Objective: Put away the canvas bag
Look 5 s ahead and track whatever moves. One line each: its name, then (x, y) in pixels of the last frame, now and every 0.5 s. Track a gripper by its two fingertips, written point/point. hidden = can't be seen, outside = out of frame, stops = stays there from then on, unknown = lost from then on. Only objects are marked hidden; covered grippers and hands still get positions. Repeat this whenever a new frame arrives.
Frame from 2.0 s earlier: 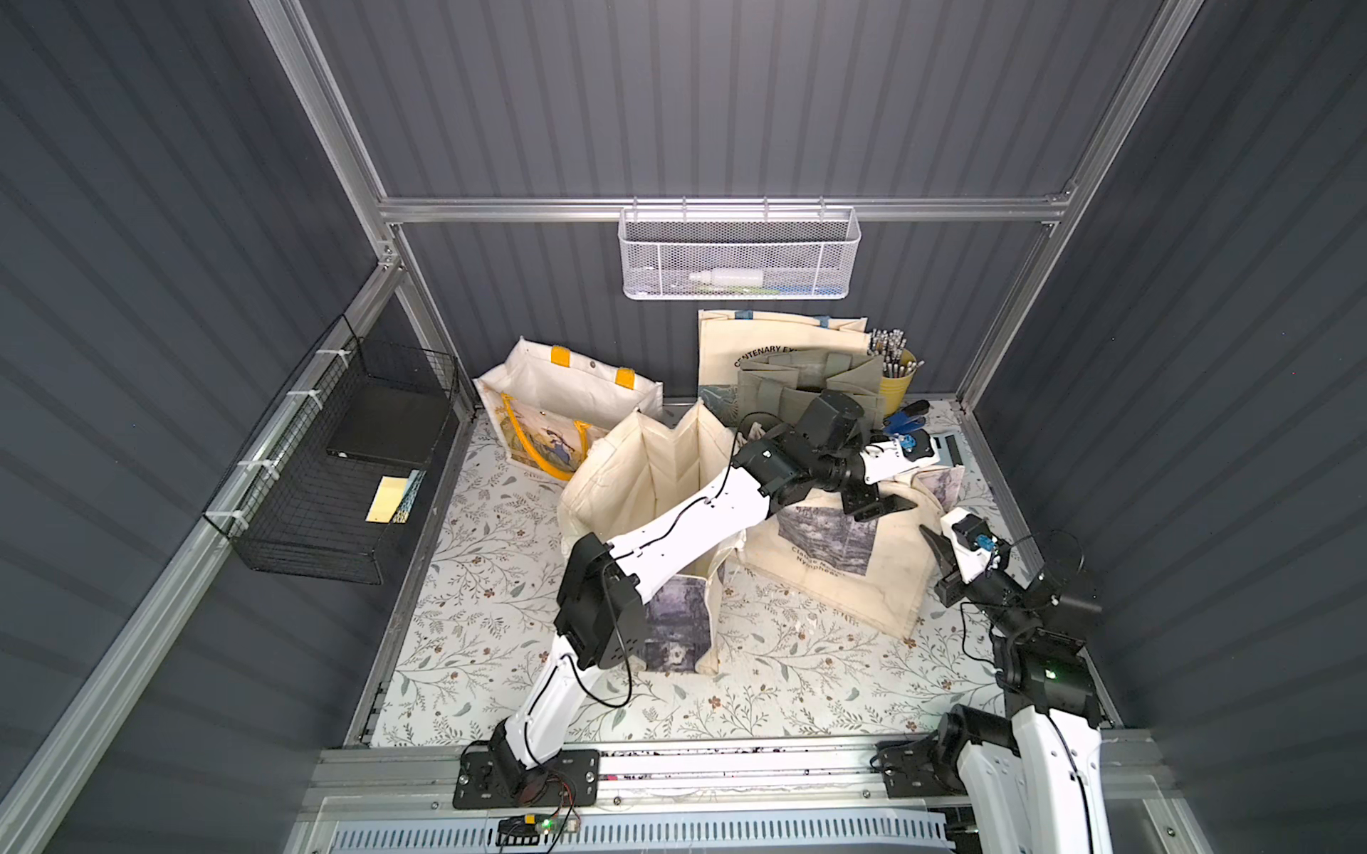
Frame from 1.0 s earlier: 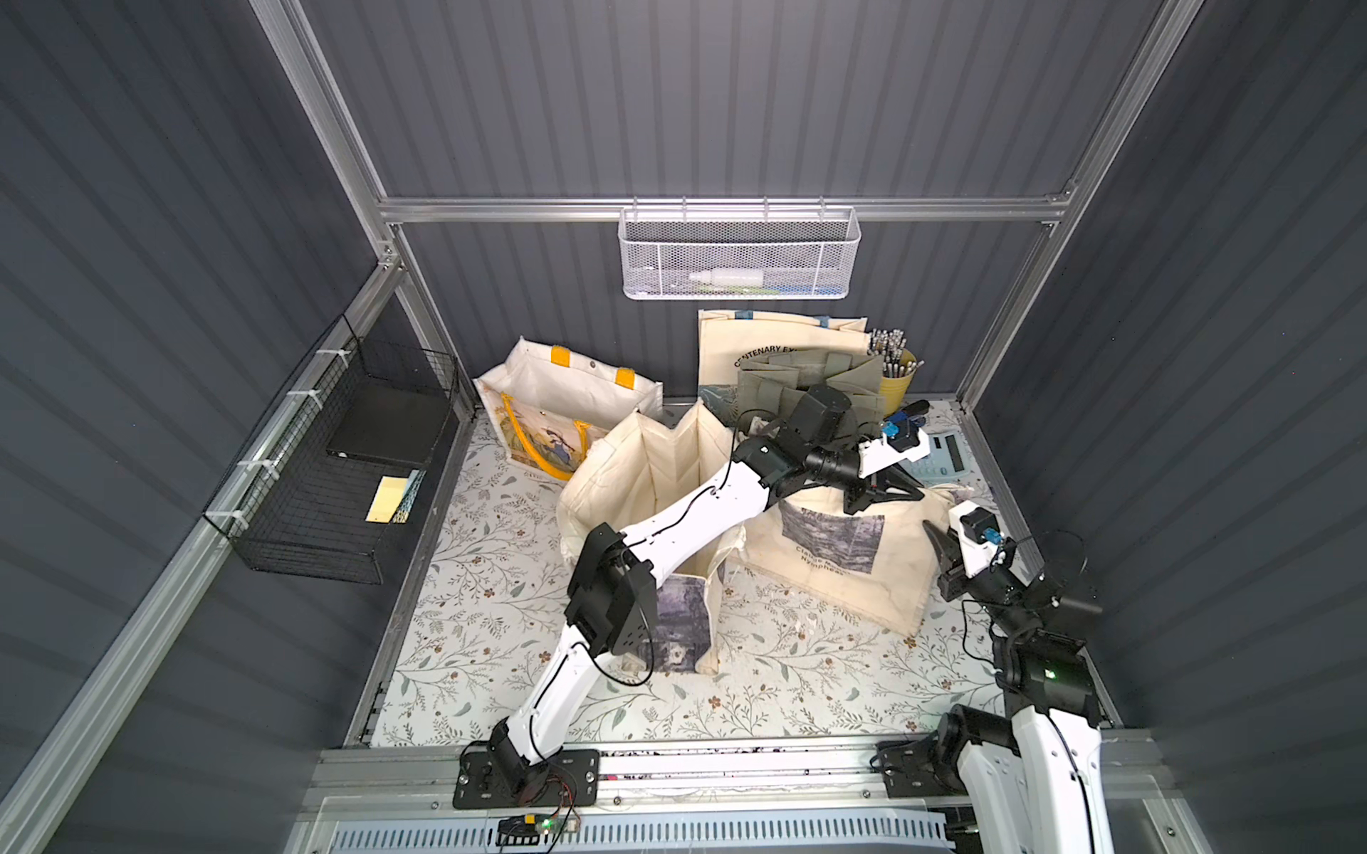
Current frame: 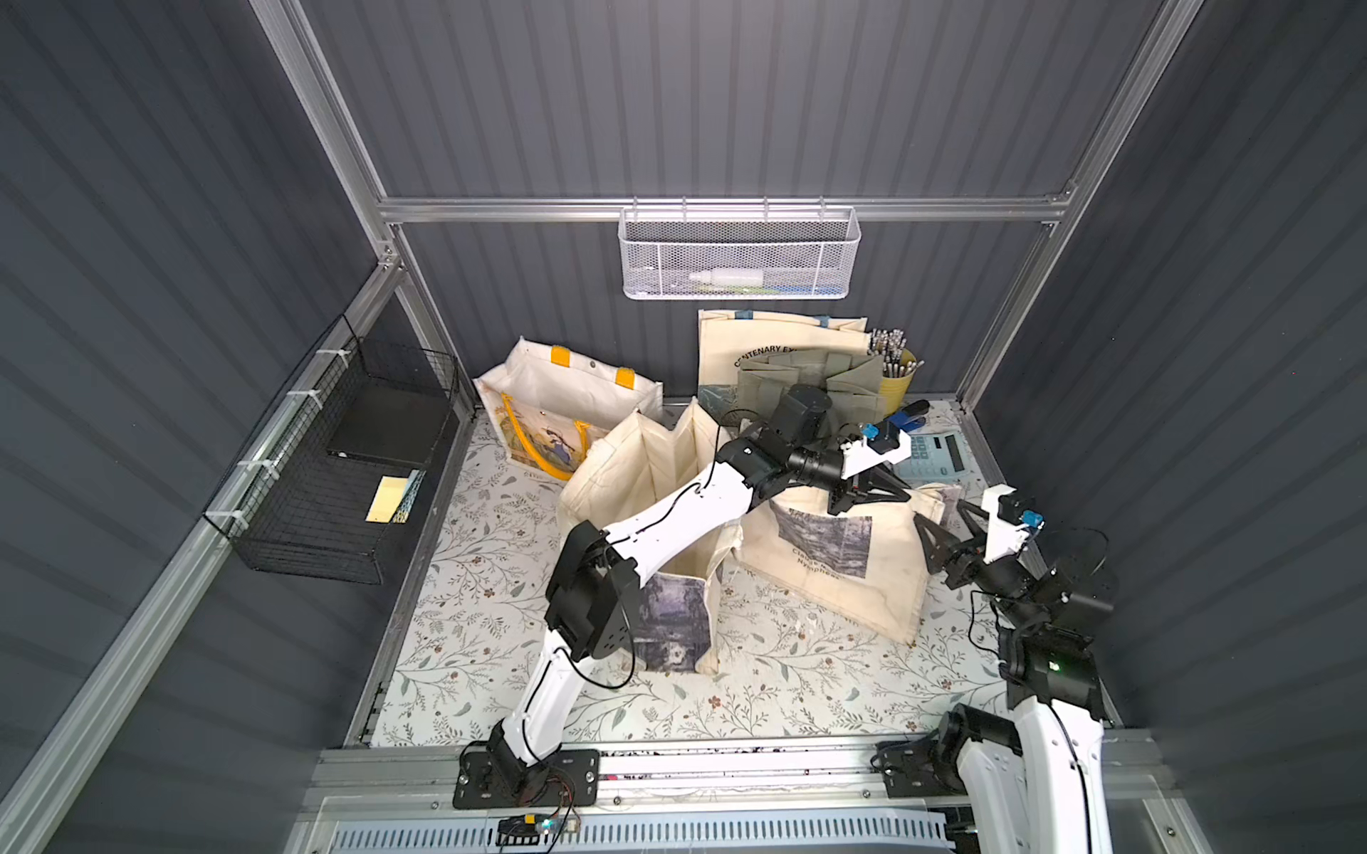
flat cream canvas bag with Monet print: (842, 553) (846, 534) (854, 540) (851, 547) (851, 546) (852, 543) (855, 539) (859, 529) (851, 483) (849, 466) (850, 464)
robot's left gripper: (905, 488)/(905, 492) (913, 462)/(913, 466) (913, 466)/(912, 470) (903, 475)/(903, 478) (899, 468)/(899, 472) (902, 462)/(901, 465) (903, 458)/(902, 461) (901, 441)/(901, 444) (884, 383)/(883, 387) (881, 374)/(881, 378) (882, 371)/(882, 375)
robot's right gripper: (918, 517)/(956, 504) (918, 519)/(936, 510) (929, 504)/(986, 486) (917, 516)/(969, 495) (905, 524)/(943, 502) (907, 526)/(921, 516) (910, 526)/(913, 523) stops

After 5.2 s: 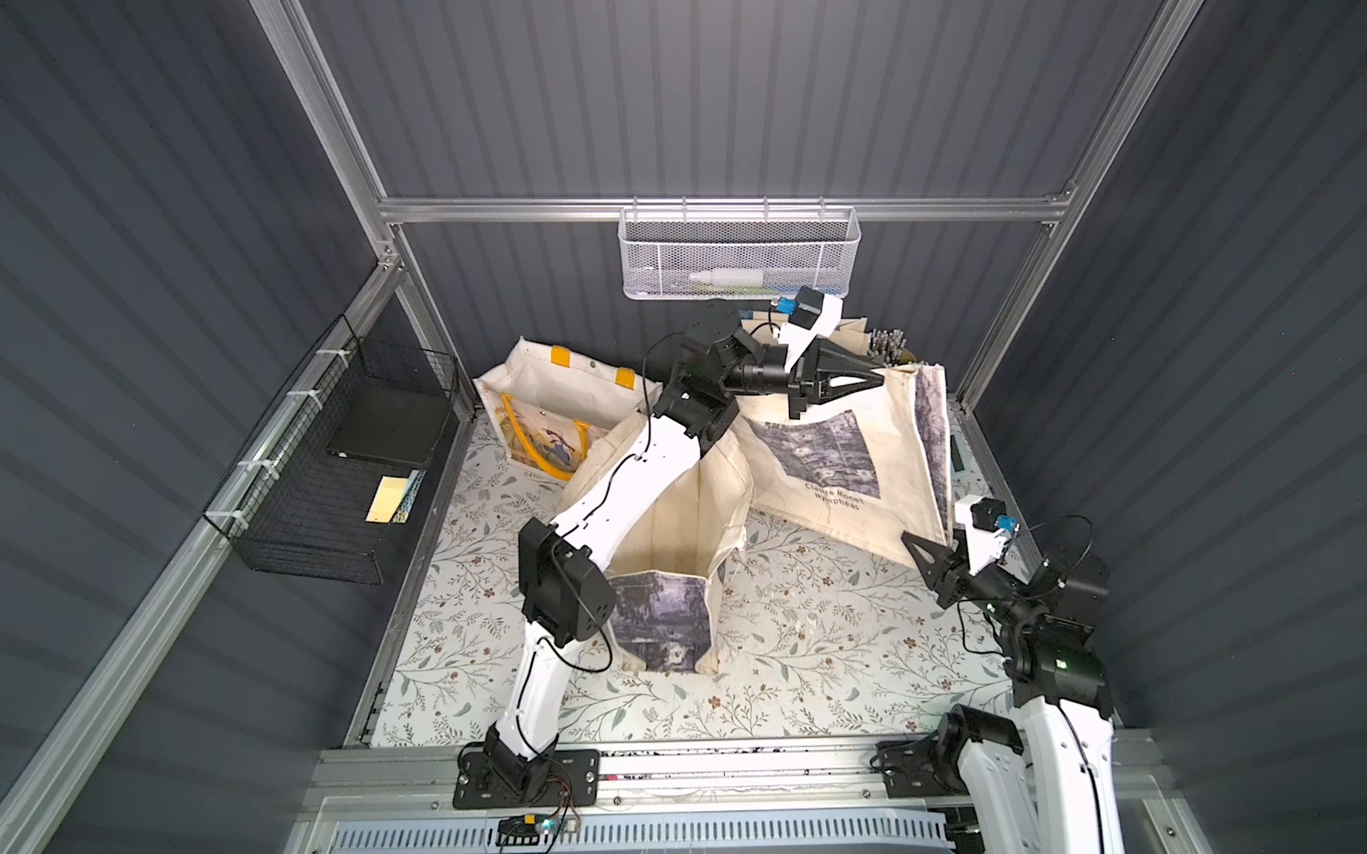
flat cream canvas bag with Monet print: (850, 463) (865, 478) (884, 495) (887, 501) (896, 505) (908, 504) (921, 486) (924, 470) (921, 460) (916, 461) (907, 461)
robot's left gripper: (883, 372)/(882, 376) (904, 391)/(904, 394) (934, 426)/(934, 430) (939, 435)/(939, 440) (945, 429)/(946, 471) (900, 441)/(909, 503) (833, 432)/(857, 499) (772, 414)/(812, 465) (731, 389)/(779, 429) (734, 377)/(766, 424) (755, 367)/(768, 419)
robot's right gripper: (904, 536)/(918, 527) (915, 500)/(937, 486) (927, 468)/(950, 453) (930, 466)/(942, 457) (940, 466)/(942, 465) (952, 459)/(954, 457) (972, 443)/(974, 442) (987, 426)/(989, 425) (994, 415)/(996, 414) (985, 423)/(988, 421) (978, 425)/(980, 424)

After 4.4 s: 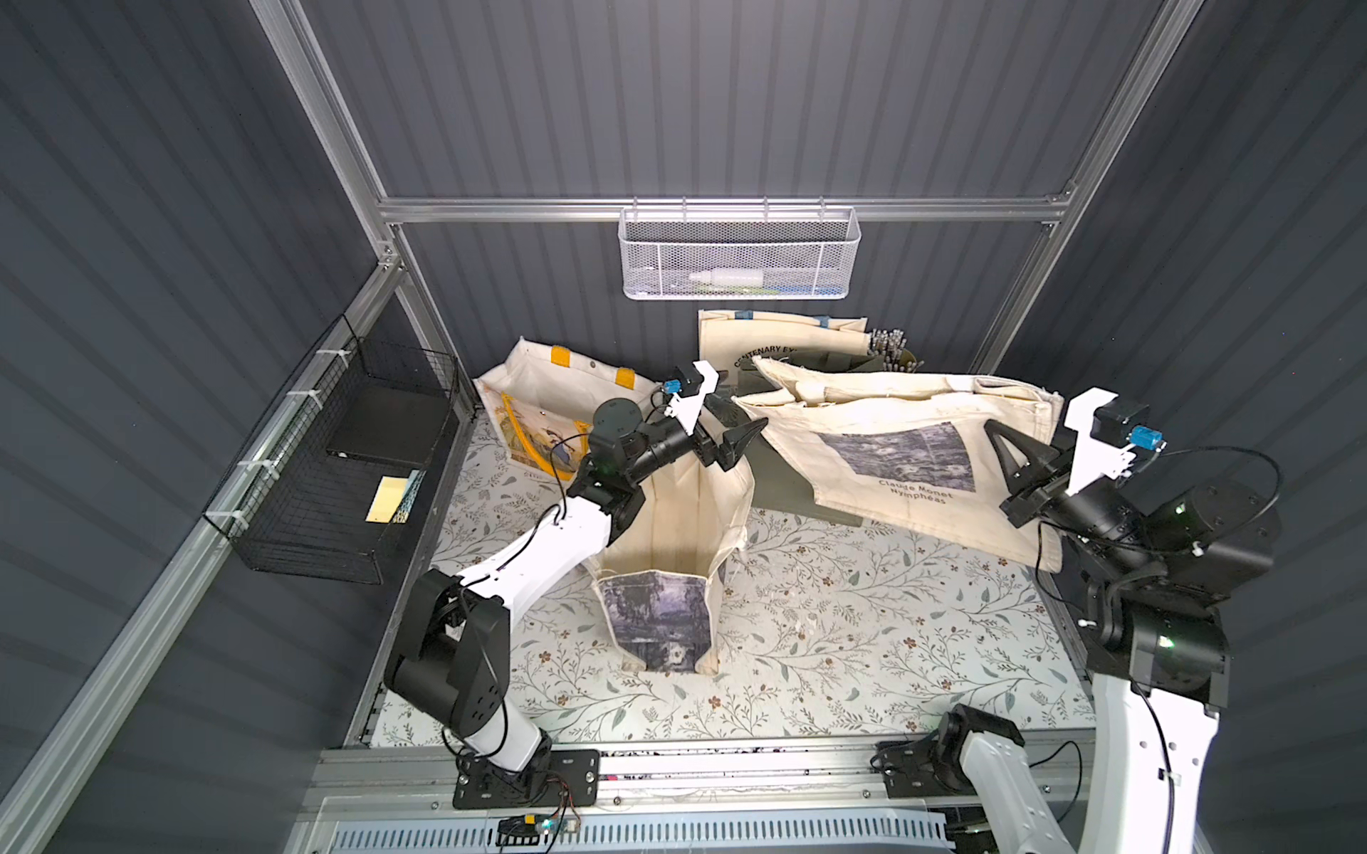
flat cream canvas bag with Monet print: (918, 461) (909, 461) (901, 480) (893, 515) (897, 525) (907, 530) (899, 515) (893, 517) (922, 539) (944, 559) (941, 565)
robot's left gripper: (729, 375)/(766, 419) (747, 363)/(767, 418) (764, 405)/(764, 410) (810, 426)/(811, 429) (828, 442)/(829, 445) (848, 439)/(849, 442) (847, 431)/(849, 434) (850, 430)/(852, 433) (891, 446)/(893, 450) (912, 464)/(914, 468) (914, 470)/(915, 474)
robot's right gripper: (989, 421)/(992, 419) (978, 425)/(981, 424) (977, 425)/(980, 424) (983, 474)/(985, 474) (964, 500)/(996, 495) (974, 491)/(1025, 482) (990, 499)/(1055, 499) (949, 486)/(1007, 462) (922, 487)/(977, 447) (916, 486)/(971, 450) (928, 483)/(939, 475)

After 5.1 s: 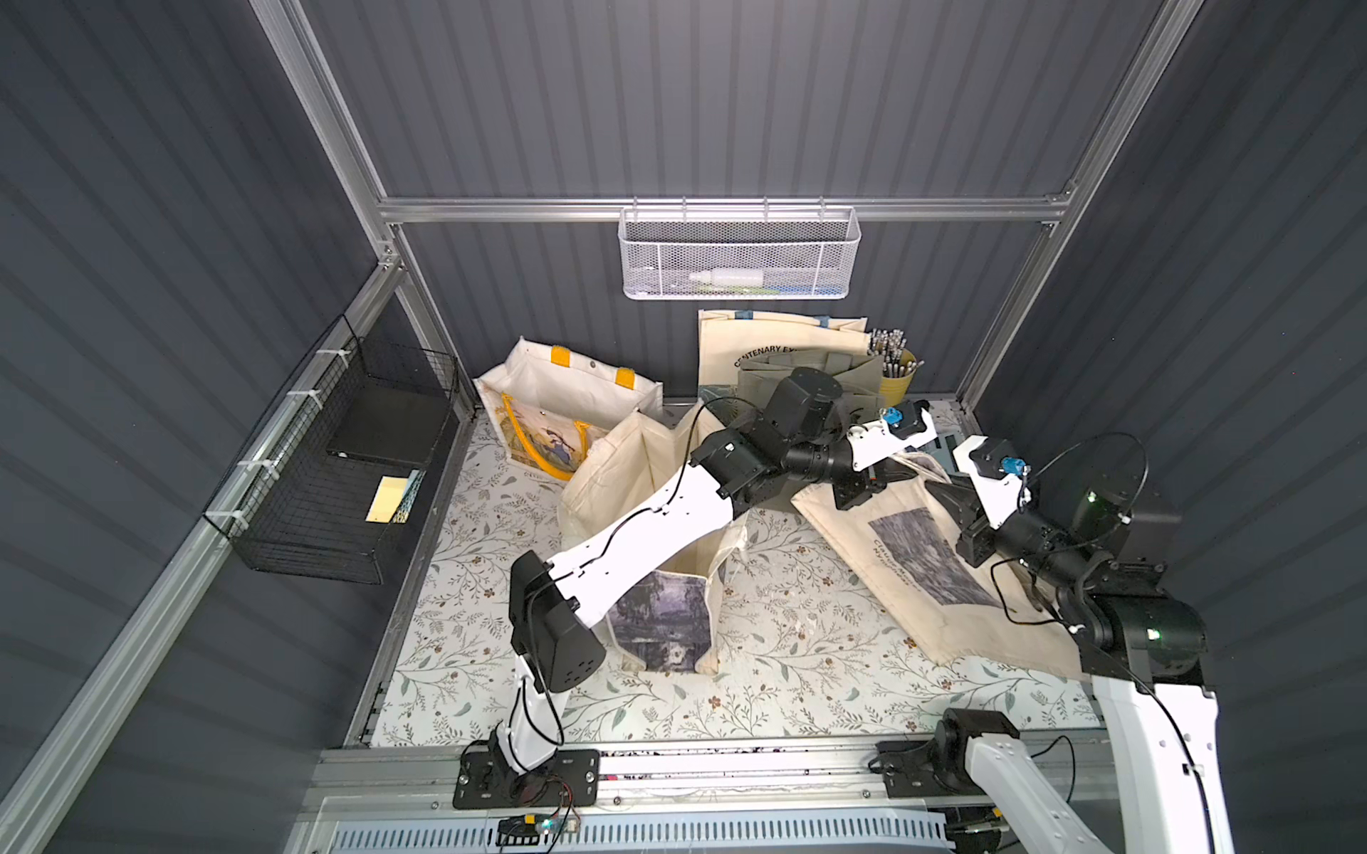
flat cream canvas bag with Monet print: (940, 566) (948, 568) (952, 579) (961, 588) (957, 582) (941, 572) (921, 555) (916, 544) (927, 557) (944, 566) (948, 574)
robot's left gripper: (915, 468)/(916, 472) (861, 431)/(884, 494) (784, 441)/(811, 486) (792, 455)/(803, 480) (806, 472)/(808, 491) (819, 492)/(819, 493) (803, 504)/(803, 506) (812, 514)/(812, 516) (815, 508)/(816, 510) (815, 482)/(821, 507) (801, 468)/(813, 507)
robot's right gripper: (931, 480)/(932, 479) (938, 484)/(943, 481) (960, 491)/(965, 487) (981, 499)/(987, 495) stops

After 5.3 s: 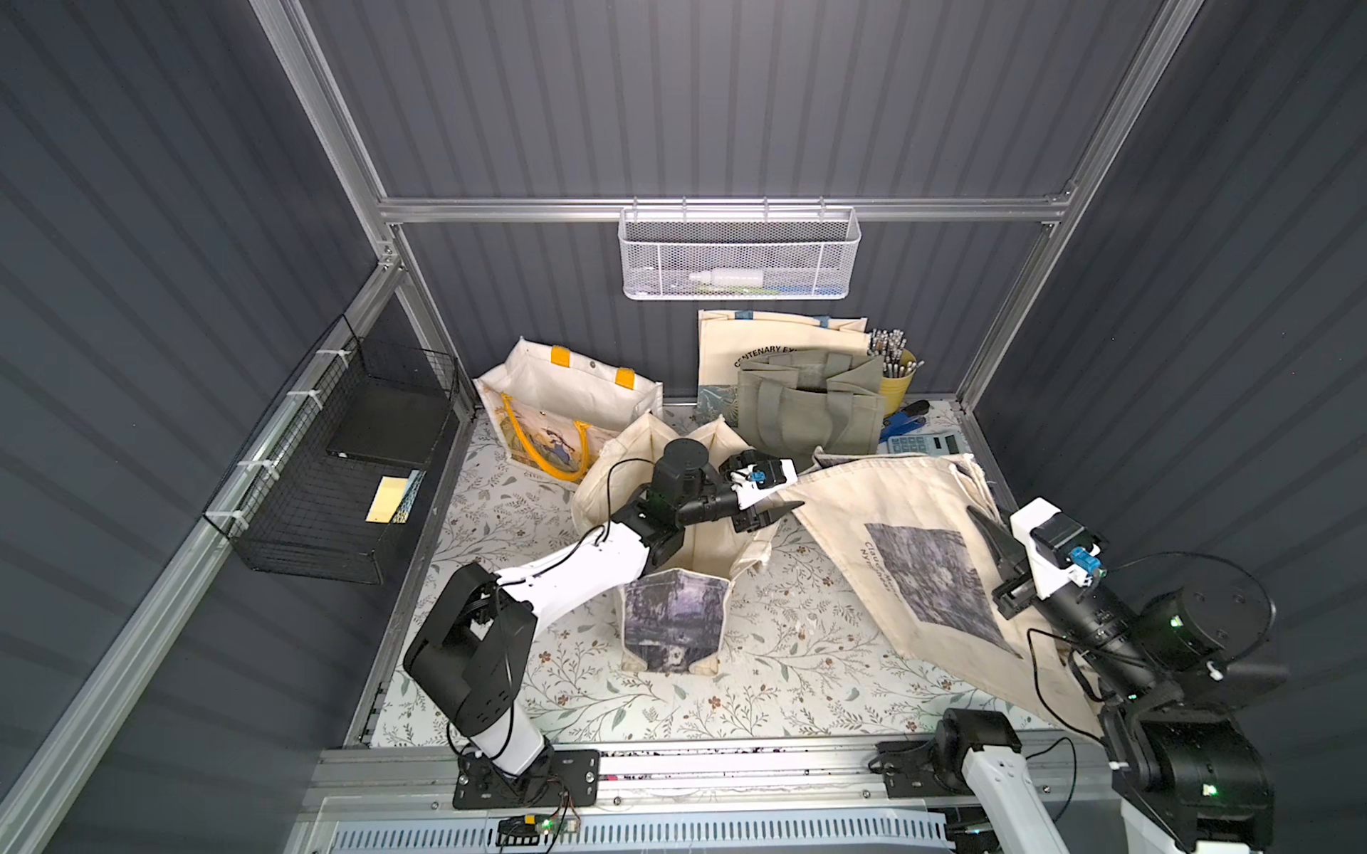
flat cream canvas bag with Monet print: (948, 579) (951, 584) (947, 586) (947, 584) (947, 571) (972, 556) (970, 562) (959, 572) (942, 589) (923, 607) (896, 614)
robot's left gripper: (788, 461)/(800, 500) (809, 436)/(810, 485) (815, 458)/(808, 507) (819, 480)/(810, 514) (813, 503)/(812, 506) (836, 524)/(836, 528) (870, 538)/(872, 542) (854, 571)/(857, 572) (821, 594)/(824, 594) (835, 627)/(852, 629) (814, 588)/(851, 610)
robot's right gripper: (971, 503)/(977, 499) (975, 499)/(981, 495) (964, 507)/(969, 502) (970, 498)/(976, 493) (977, 477)/(983, 473) (986, 439)/(992, 435) (977, 425)/(983, 422) (934, 463)/(939, 460) (900, 492)/(903, 489) (864, 518)/(867, 515) (836, 536)/(838, 532)

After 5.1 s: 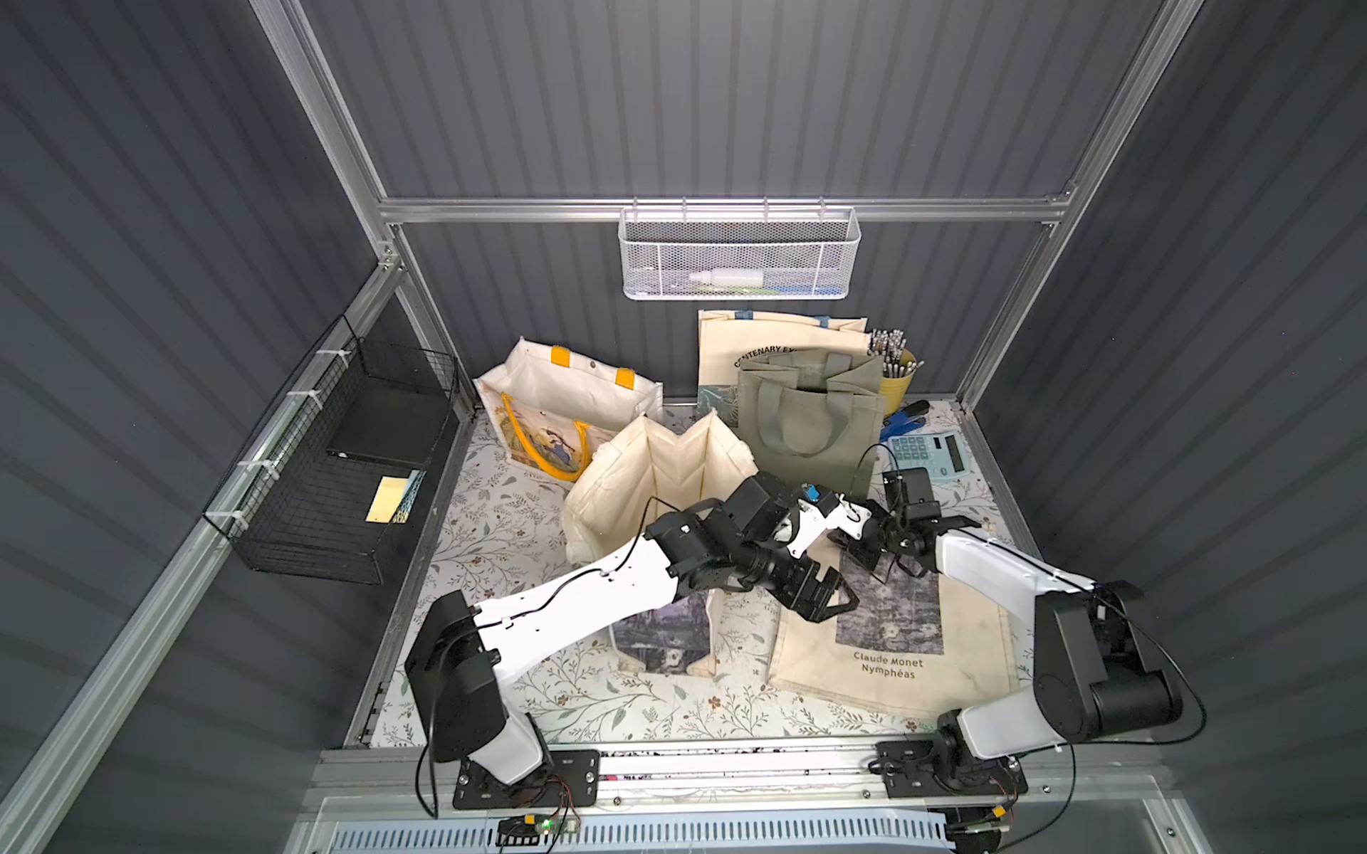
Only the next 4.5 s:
flat cream canvas bag with Monet print: (891, 615) (860, 609) (848, 606) stops
robot's left gripper: (816, 576)/(856, 605) (828, 572)/(860, 608) (827, 559)/(860, 600) (828, 554)/(859, 593) (800, 495)/(837, 531) (768, 469)/(809, 502) (722, 446)/(773, 476) (620, 443)/(688, 463) (538, 482)/(604, 479) (551, 534)/(611, 533)
robot's right gripper: (831, 536)/(833, 533) (788, 515)/(791, 508) (837, 464)/(862, 450) (904, 528)/(924, 533) (898, 566)/(911, 566) (878, 521)/(893, 519) (847, 540)/(860, 537) (869, 488)/(890, 488) (838, 482)/(857, 481) (749, 460)/(765, 456)

